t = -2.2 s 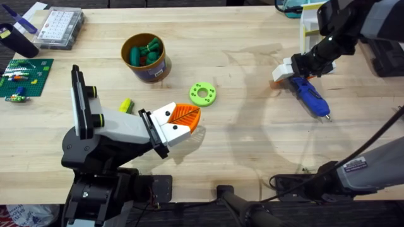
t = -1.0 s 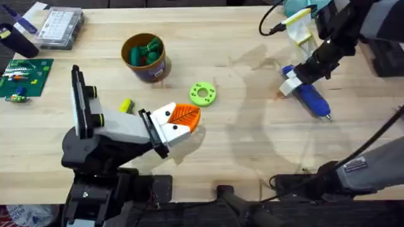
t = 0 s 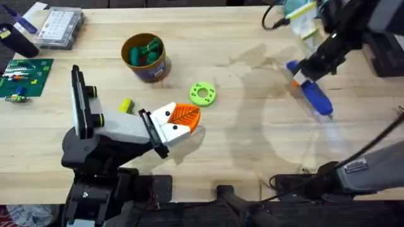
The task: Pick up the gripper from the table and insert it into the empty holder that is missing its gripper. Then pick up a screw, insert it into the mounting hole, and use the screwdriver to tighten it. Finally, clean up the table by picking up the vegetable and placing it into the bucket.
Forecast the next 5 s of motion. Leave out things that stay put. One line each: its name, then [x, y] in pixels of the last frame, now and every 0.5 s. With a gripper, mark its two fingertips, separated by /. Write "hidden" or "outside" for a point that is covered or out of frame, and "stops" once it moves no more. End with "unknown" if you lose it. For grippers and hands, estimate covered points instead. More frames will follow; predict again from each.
blue electric screwdriver: [311, 90] [326, 48] [365, 11] [336, 2] [267, 1] [233, 3] [196, 8] [160, 13] [145, 25] [135, 39] [131, 47]
robot's right gripper: [301, 82]/[301, 82] [315, 40]/[315, 40] outside outside outside outside outside outside [105, 1]/[105, 1] [115, 32]/[115, 32] [114, 43]/[114, 43]

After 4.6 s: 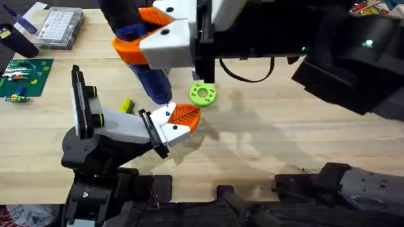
blue electric screwdriver: [133, 42] [131, 48] [131, 51] [132, 53] [134, 54] [134, 54] [137, 48] [158, 18] [200, 15] [234, 23] hidden
robot's right gripper: [116, 34]/[116, 34] [112, 46]/[112, 46] [113, 49]/[113, 49] [116, 50]/[116, 50] [120, 53]/[120, 53] [122, 55]/[122, 55] [108, 36]/[108, 36] outside outside [225, 23]/[225, 23] [227, 43]/[227, 43]

